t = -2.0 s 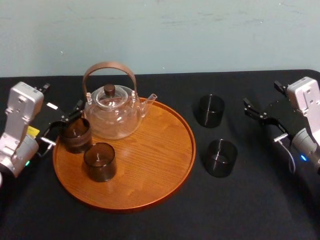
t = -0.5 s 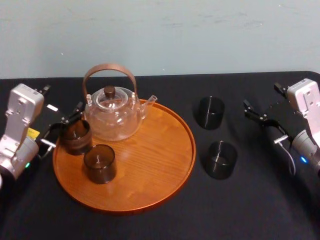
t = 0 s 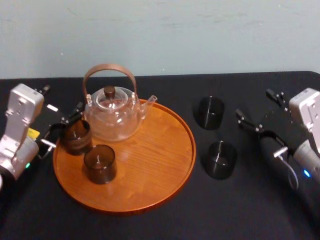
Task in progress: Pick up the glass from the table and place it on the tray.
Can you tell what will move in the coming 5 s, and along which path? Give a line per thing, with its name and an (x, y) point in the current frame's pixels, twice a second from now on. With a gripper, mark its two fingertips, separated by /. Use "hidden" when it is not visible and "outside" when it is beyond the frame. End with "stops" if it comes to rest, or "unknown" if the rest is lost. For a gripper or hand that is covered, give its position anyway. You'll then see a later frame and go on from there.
smoky glass cup: (221, 159) (221, 159) (221, 159) (221, 159) (221, 159) (221, 159) (221, 157) (222, 155) (218, 154) stops
robot's right gripper: (238, 107)/(266, 89) (222, 135)/(252, 115) (220, 150)/(250, 130) (221, 157)/(249, 138) (218, 166)/(246, 148) (220, 168)/(247, 151) (217, 164)/(243, 148) (207, 157)/(232, 141) (200, 156)/(224, 140) stops

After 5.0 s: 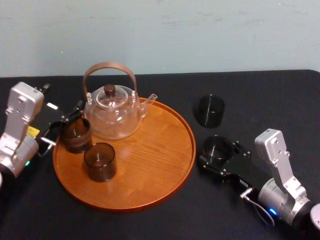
smoky glass cup: (217, 153) (202, 149) (175, 150) (152, 157) (148, 164) (146, 167) stops
robot's right gripper: (202, 155)/(223, 140) (184, 151)/(205, 133) (160, 153)/(179, 133) (134, 163)/(152, 141) (131, 171)/(149, 150) (131, 171)/(149, 149) (131, 171)/(150, 147) (135, 157)/(155, 131) (168, 149)/(191, 126) (211, 141)/(237, 123) (224, 132)/(250, 119)

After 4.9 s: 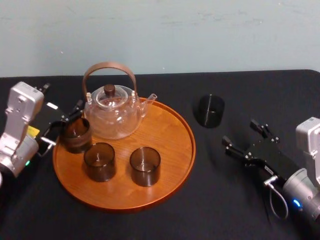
robot's right gripper: (225, 135)/(251, 121) (219, 122)/(243, 109) (221, 113)/(245, 101) (216, 107)/(239, 95) (216, 107)/(239, 95) (216, 107)/(239, 95) (211, 111)/(234, 98) (209, 112)/(231, 101) (206, 110)/(227, 100) (198, 107)/(218, 96) (197, 107)/(216, 96)

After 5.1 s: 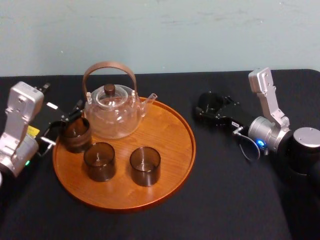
smoky glass cup: (210, 108) (210, 107) (210, 107) (210, 107) (202, 104) (176, 105) (161, 112) (159, 114) (160, 115) (161, 117) (161, 119)
robot's right gripper: (197, 107)/(216, 96) (198, 106)/(216, 96) (198, 106)/(216, 96) (198, 106)/(216, 97) (190, 102)/(207, 90) (162, 104)/(176, 89) (146, 112)/(159, 98) (148, 111)/(161, 97) (147, 114)/(161, 99) (148, 118)/(161, 103) (149, 121)/(162, 106)

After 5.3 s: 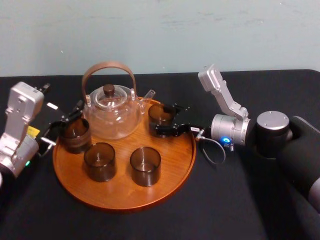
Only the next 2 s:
robot's right gripper: (149, 122)/(162, 107) (148, 122)/(163, 106) (153, 109)/(168, 91) (178, 98)/(196, 80) (223, 95)/(245, 82)

